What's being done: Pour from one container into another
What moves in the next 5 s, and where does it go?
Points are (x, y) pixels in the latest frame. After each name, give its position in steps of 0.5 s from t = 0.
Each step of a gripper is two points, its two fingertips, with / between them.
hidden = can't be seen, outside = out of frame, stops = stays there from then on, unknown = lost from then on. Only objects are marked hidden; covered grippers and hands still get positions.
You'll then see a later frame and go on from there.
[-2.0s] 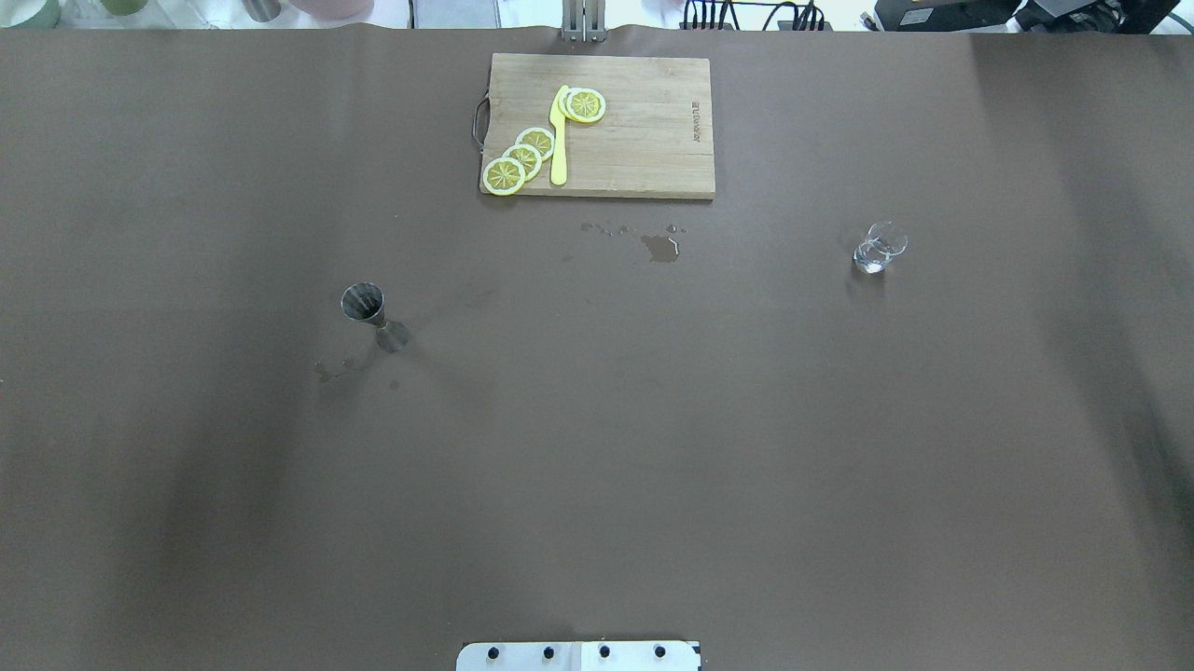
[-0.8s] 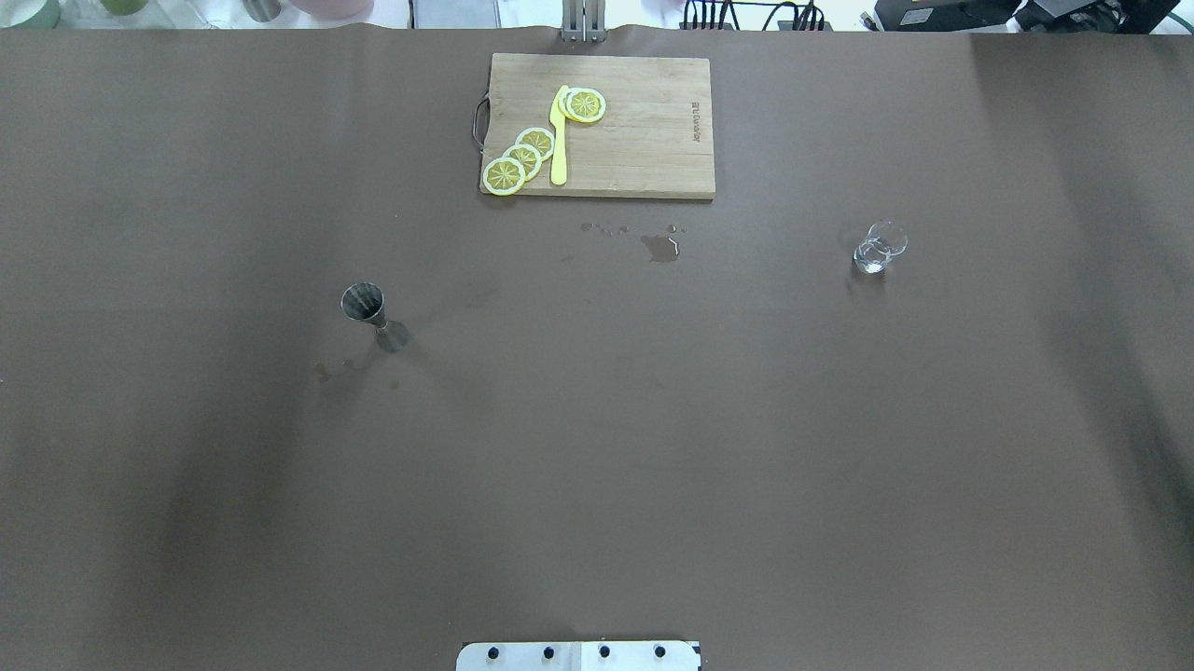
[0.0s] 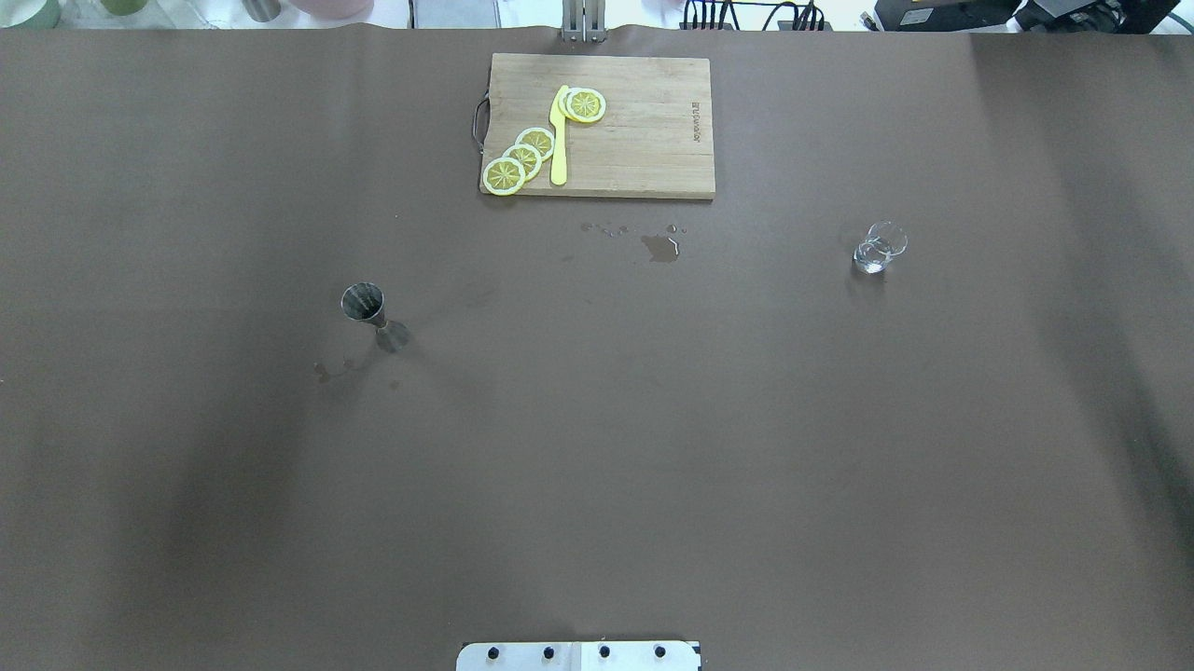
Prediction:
robot's left gripper: outside outside outside outside outside outside outside outside/(12, 163) (13, 186)/(98, 180) (80, 203)/(166, 197) (148, 250)/(234, 247)
robot's right gripper: outside outside outside outside outside (1164, 258)/outside (1152, 250)/outside (1129, 245)/(1157, 196) (1092, 229)/(1108, 175) (1009, 198)/(1022, 145) (987, 215)/(994, 164)

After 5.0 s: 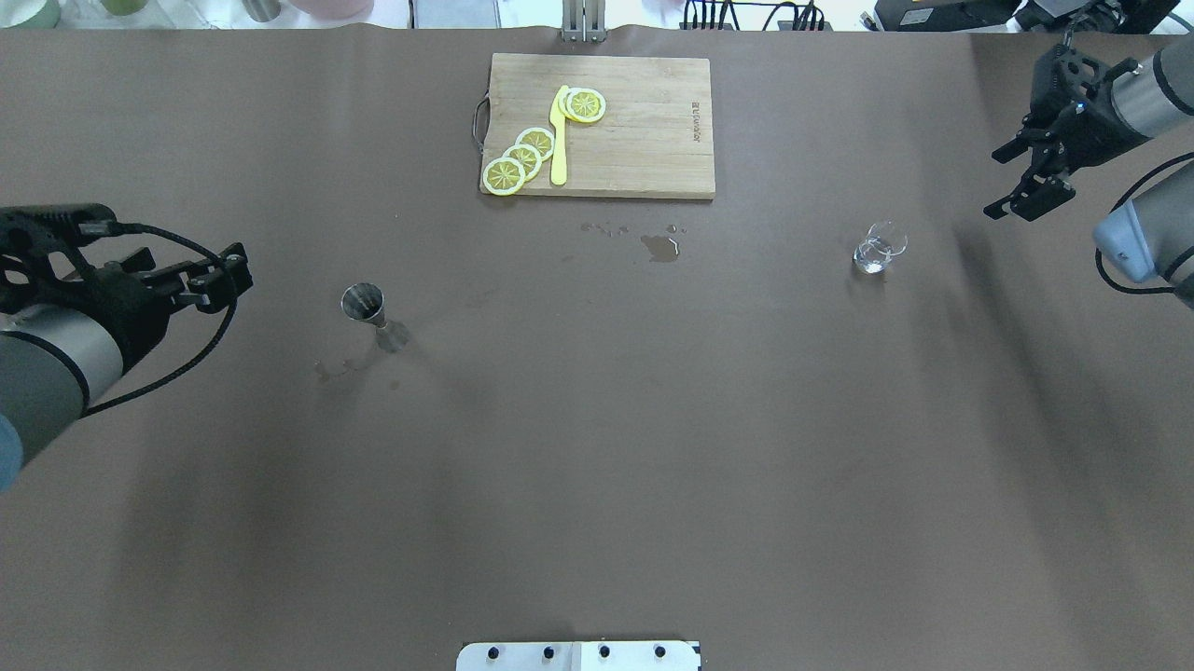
robot's left gripper: (153, 255)/(239, 252) (228, 297)/(311, 296) (284, 321)/(360, 322) (317, 342)/(390, 344) (342, 350)/(413, 352) (348, 351)/(418, 353) (341, 341)/(410, 342) (338, 325)/(407, 325) (344, 321)/(411, 320) (352, 322)/(416, 320) (347, 314)/(412, 311)
robot's right gripper: (986, 215)/(993, 164) (964, 218)/(971, 169) (941, 225)/(952, 179) (938, 240)/(947, 193) (940, 245)/(948, 198) (940, 247)/(947, 195) (946, 255)/(953, 202) (916, 278)/(927, 226) (897, 286)/(911, 235) (896, 271)/(913, 221) (888, 269)/(905, 220)

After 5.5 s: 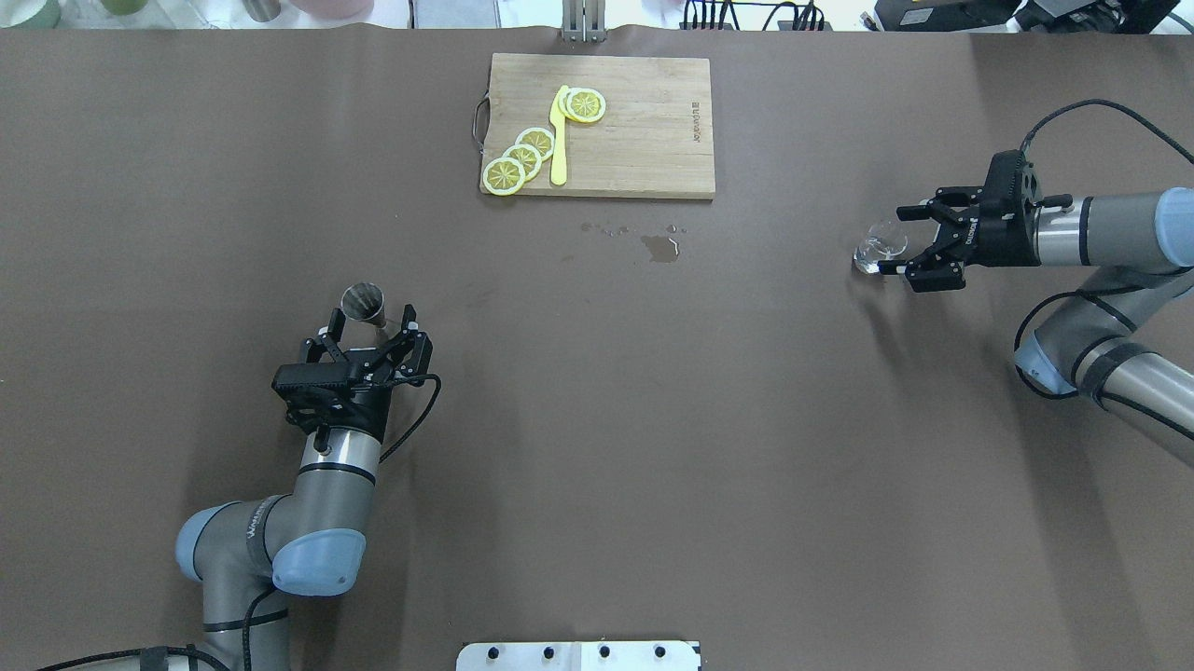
steel jigger: (373, 313) (373, 313) (373, 313) (373, 313) (373, 313) (373, 313) (373, 313) (373, 313) (373, 310) (382, 307) (412, 281)
robot's left gripper: (343, 310)/(409, 307) (344, 310)/(409, 307) (346, 309)/(408, 307) (355, 306)/(401, 304) (364, 305)/(411, 305) (364, 304)/(411, 304) (362, 303)/(408, 302) (369, 301)/(400, 300) (377, 300)/(393, 300) (384, 299)/(400, 298) (416, 277)/(433, 278)
robot's right gripper: (878, 267)/(895, 218) (874, 272)/(891, 223) (878, 277)/(893, 228) (878, 280)/(891, 230) (882, 277)/(894, 226) (882, 272)/(894, 221) (876, 267)/(888, 217) (873, 265)/(885, 215) (872, 264)/(883, 216) (868, 258)/(878, 217) (865, 251)/(872, 224)

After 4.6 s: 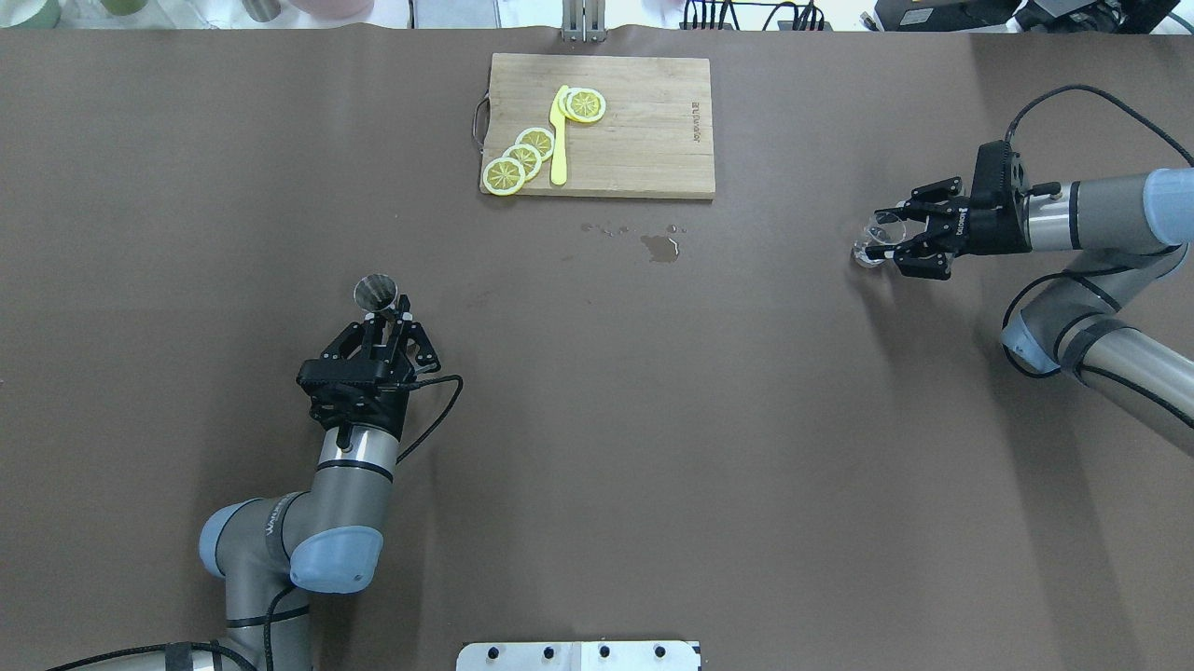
steel jigger: (384, 306) (421, 272) (471, 207) (542, 177) (611, 157) (651, 144) (674, 141) (690, 138) (694, 141) (697, 145) (715, 147)
small clear glass measuring cup: (879, 240) (879, 239) (894, 208) (891, 179) (876, 161) (870, 151) (856, 145) (856, 125) (841, 103) (820, 82) (805, 73)
robot's left gripper: (389, 296)/(405, 297) (425, 265)/(442, 266) (472, 208)/(488, 210) (542, 179)/(559, 181) (597, 161)/(614, 164) (629, 149)/(645, 154) (648, 145)/(664, 150) (662, 142)/(677, 148) (665, 145)/(680, 151) (667, 151)/(682, 157) (684, 153)/(699, 160)
robot's right gripper: (867, 256)/(876, 219) (866, 250)/(872, 223) (878, 222)/(886, 196) (871, 191)/(878, 165) (861, 174)/(867, 148) (853, 167)/(859, 139) (836, 164)/(843, 135) (837, 144)/(843, 114) (825, 125)/(830, 96) (803, 103)/(809, 73) (788, 94)/(795, 65)

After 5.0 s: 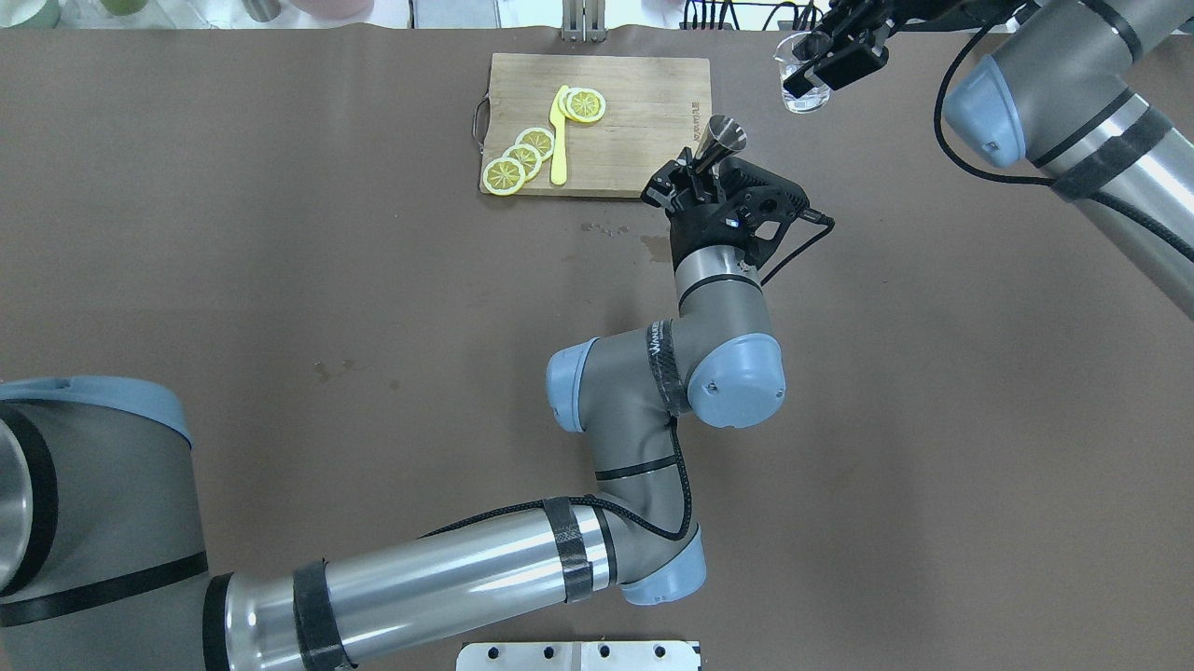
small clear glass measuring cup: (804, 73) (803, 81) (818, 86) (828, 87) (839, 89) (836, 91) (827, 87) (821, 80) stops
robot's right gripper: (787, 95)/(794, 65) (785, 105)/(792, 76) (803, 109)/(808, 76) (816, 109)/(819, 74) (823, 117)/(824, 82) (823, 121)/(824, 85) (812, 115)/(814, 79) (807, 107)/(809, 71) (799, 110)/(801, 73) stops

